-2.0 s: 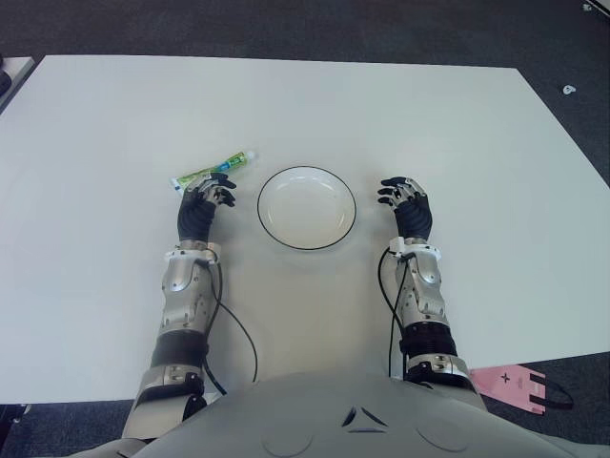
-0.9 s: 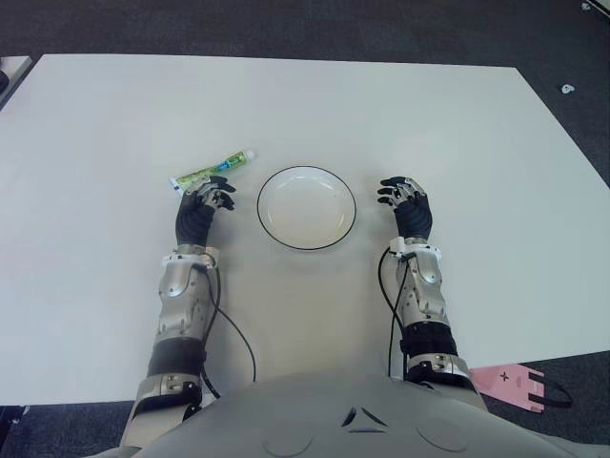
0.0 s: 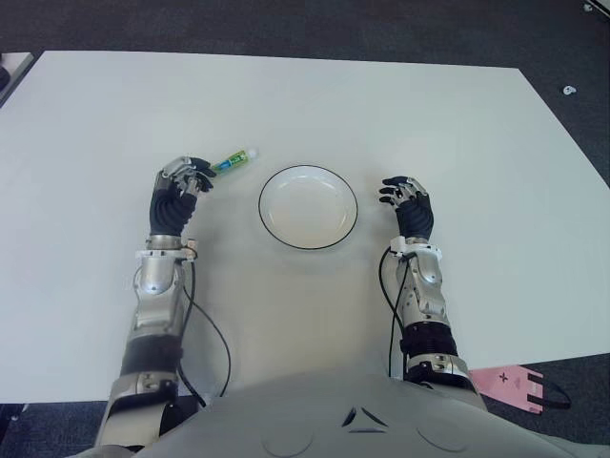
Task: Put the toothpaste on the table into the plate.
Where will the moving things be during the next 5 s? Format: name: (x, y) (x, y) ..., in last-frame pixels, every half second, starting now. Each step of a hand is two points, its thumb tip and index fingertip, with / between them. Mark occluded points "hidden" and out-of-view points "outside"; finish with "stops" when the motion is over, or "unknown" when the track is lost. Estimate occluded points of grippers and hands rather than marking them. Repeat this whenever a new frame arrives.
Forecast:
left robot hand: (206, 189)/(215, 175) (199, 164)/(208, 156) (209, 147)/(205, 121) (220, 150)/(213, 119) (232, 166)/(229, 137) (238, 173)/(237, 146) (241, 173)/(240, 149) (244, 173)/(242, 153) (244, 173)/(242, 153) (241, 169)/(242, 152) (235, 163)/(239, 151)

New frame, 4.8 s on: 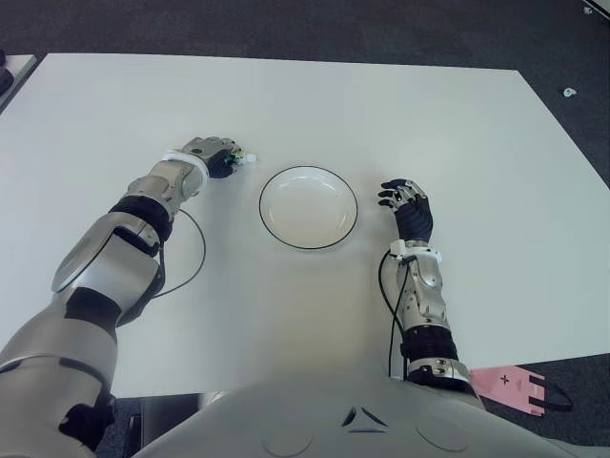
green toothpaste tube: (213, 163) (210, 163) (207, 163) (206, 164) (202, 164) (194, 156) (207, 135) (228, 126) (260, 129) (286, 148) (305, 177)
left robot hand: (235, 163)/(240, 151) (233, 162)/(238, 151) (231, 160)/(235, 151) (230, 160)/(234, 151) (228, 160)/(232, 152) (222, 154)/(225, 143) (236, 135)/(241, 121) (257, 129)/(263, 113) (288, 137)/(297, 120) (311, 159)/(323, 144) (327, 188)/(339, 175)

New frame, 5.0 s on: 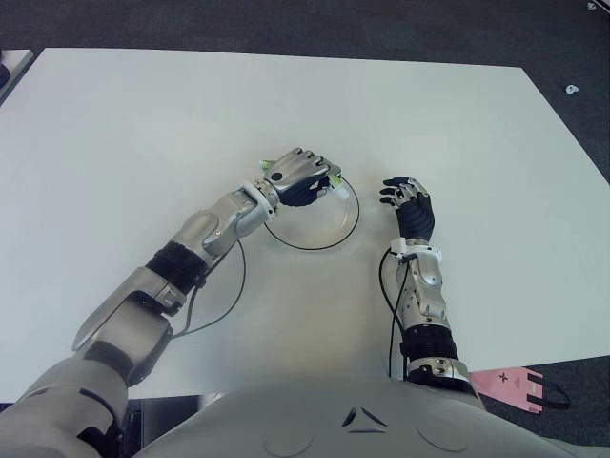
green toothpaste tube: (305, 177) (306, 187) (310, 199) (324, 217) (321, 208) stops
left robot hand: (327, 188)/(339, 175) (328, 198)/(341, 185) (331, 210)/(345, 190) (336, 228)/(354, 175) (334, 222)/(352, 169) (323, 192)/(330, 135) (280, 177)/(283, 141) (236, 162)/(236, 148) (216, 173)/(212, 160) (217, 185)/(210, 172) (232, 192)/(227, 181)

